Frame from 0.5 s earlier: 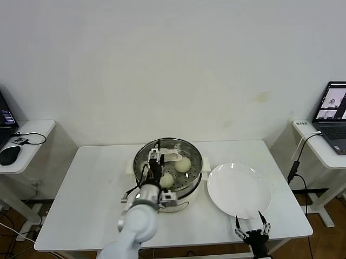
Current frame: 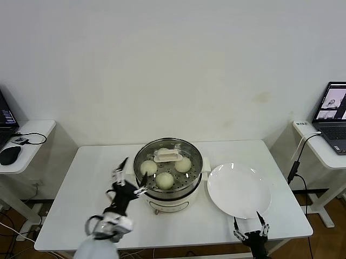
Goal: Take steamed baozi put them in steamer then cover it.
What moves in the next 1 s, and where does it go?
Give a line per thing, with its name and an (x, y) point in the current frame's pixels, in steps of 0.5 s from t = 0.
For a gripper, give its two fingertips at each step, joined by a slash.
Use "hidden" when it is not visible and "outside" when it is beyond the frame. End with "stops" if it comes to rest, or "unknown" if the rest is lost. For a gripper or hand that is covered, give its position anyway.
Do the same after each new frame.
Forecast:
robot's left gripper: (131, 156)/(149, 171) (87, 184)/(113, 186) (84, 216)/(110, 213)
robot's right gripper: (257, 213)/(235, 217) (252, 213)/(230, 218) (244, 213)/(222, 219)

